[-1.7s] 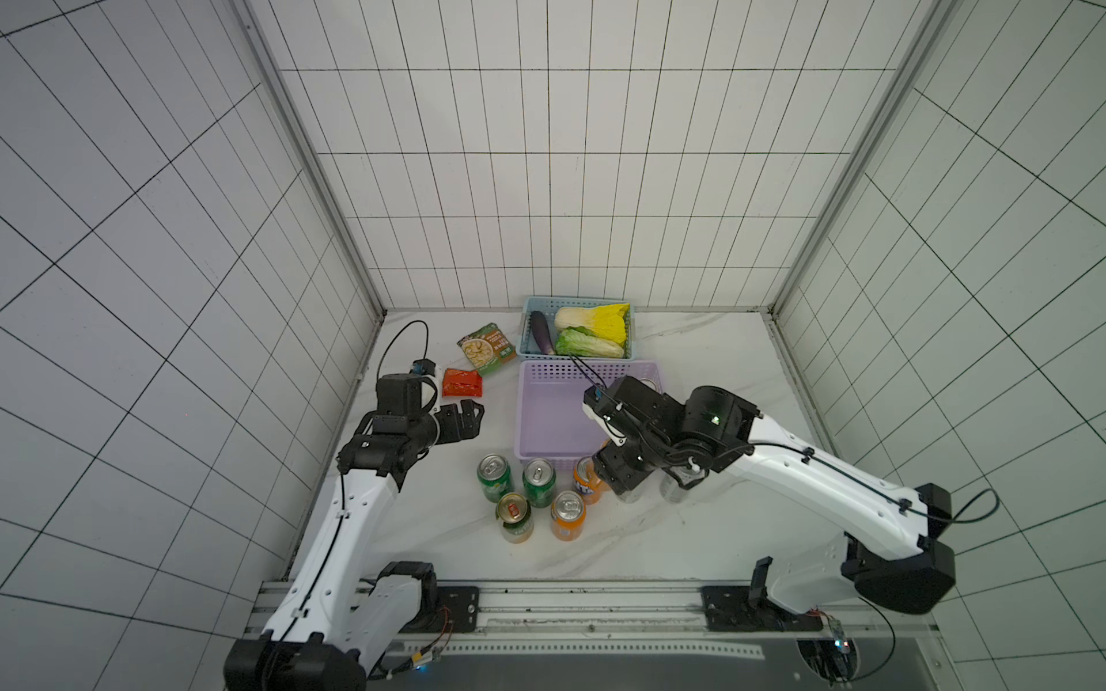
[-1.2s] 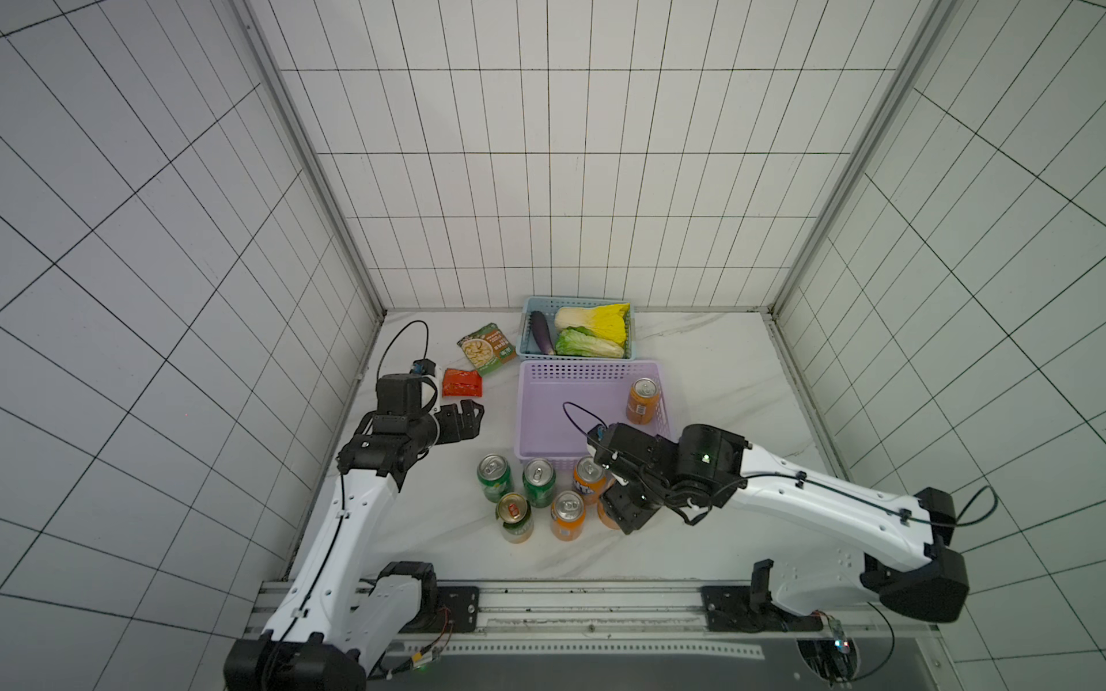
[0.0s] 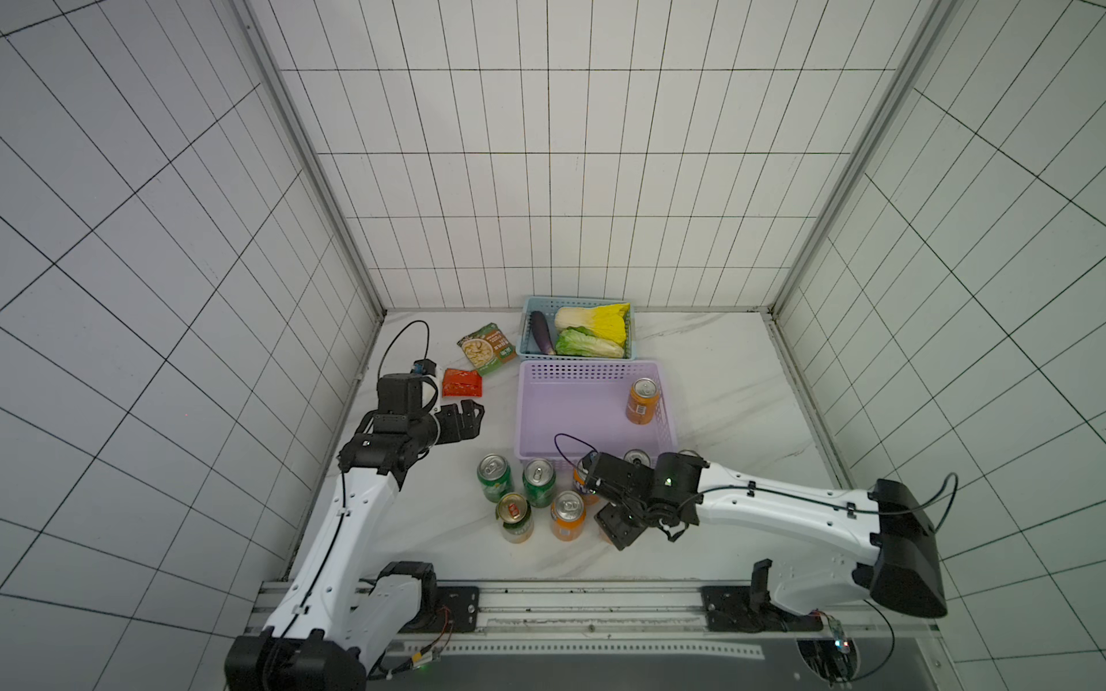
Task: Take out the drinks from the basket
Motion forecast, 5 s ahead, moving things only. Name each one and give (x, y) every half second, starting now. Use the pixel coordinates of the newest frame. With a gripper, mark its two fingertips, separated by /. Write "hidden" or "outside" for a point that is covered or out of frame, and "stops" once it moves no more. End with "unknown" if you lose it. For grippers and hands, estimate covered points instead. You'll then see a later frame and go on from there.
robot's right gripper: (606, 530)/(631, 506) (604, 532)/(629, 509) (601, 536)/(632, 507) (595, 510)/(631, 480) (626, 430)/(668, 413) (636, 400)/(678, 391) (629, 398)/(667, 390) (626, 400)/(659, 392) stops

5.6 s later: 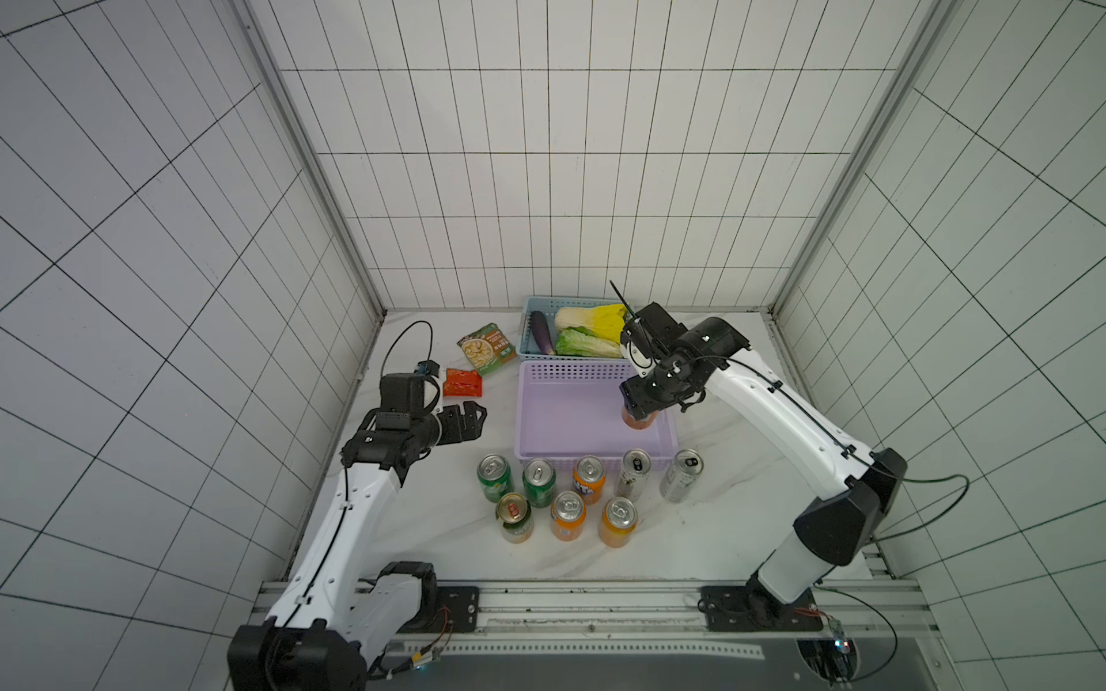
orange soda can: (641, 404) (658, 427) (669, 477) (669, 503) (666, 512) (667, 517) stops
robot's right gripper: (629, 408)/(659, 396) (651, 429)/(684, 415) (663, 478)/(696, 462) (661, 508)/(694, 493) (656, 514)/(688, 501) (653, 520)/(685, 508) (655, 525)/(687, 515) (654, 527)/(685, 517) (651, 526)/(686, 517) (650, 520)/(689, 510) (647, 487)/(694, 473)

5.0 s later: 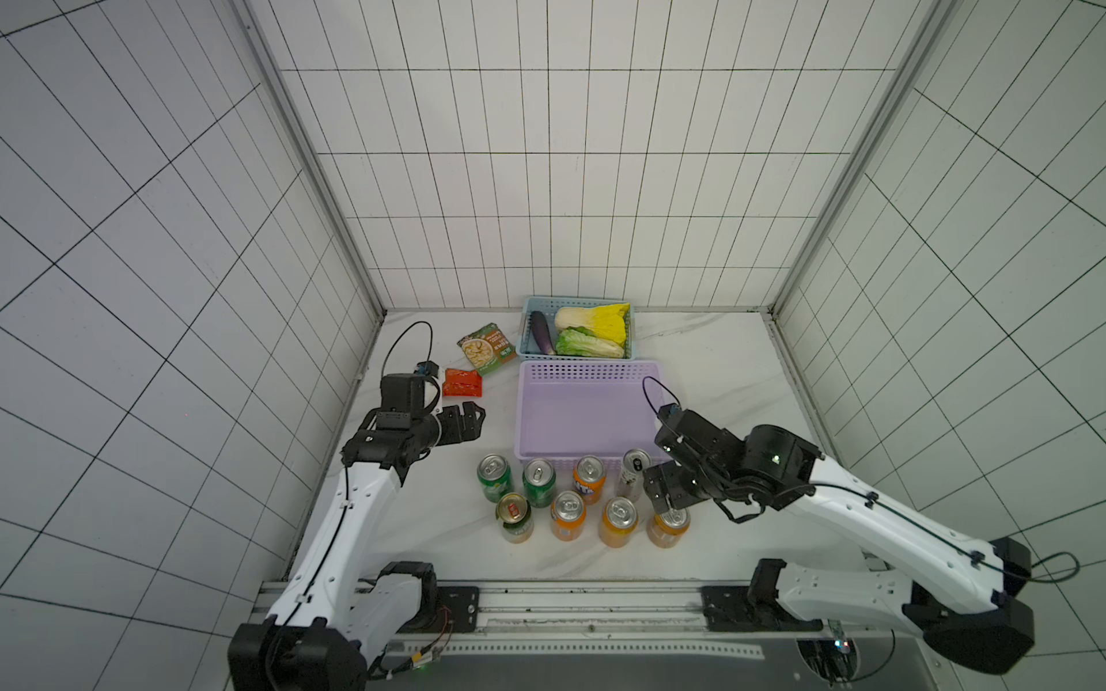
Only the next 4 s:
robot's left gripper: (439, 421)/(481, 415) (439, 421)/(481, 415) (442, 421)/(483, 415) (442, 421)/(483, 415) (438, 420)/(480, 412) (409, 405)/(451, 386) (381, 411)/(421, 386) (380, 420)/(420, 399) (409, 407)/(448, 396)
robot's right gripper: (647, 487)/(694, 472) (680, 421)/(730, 415) (741, 383)/(789, 399) (759, 393)/(805, 411) (746, 400)/(790, 414) (733, 394)/(774, 405) stops

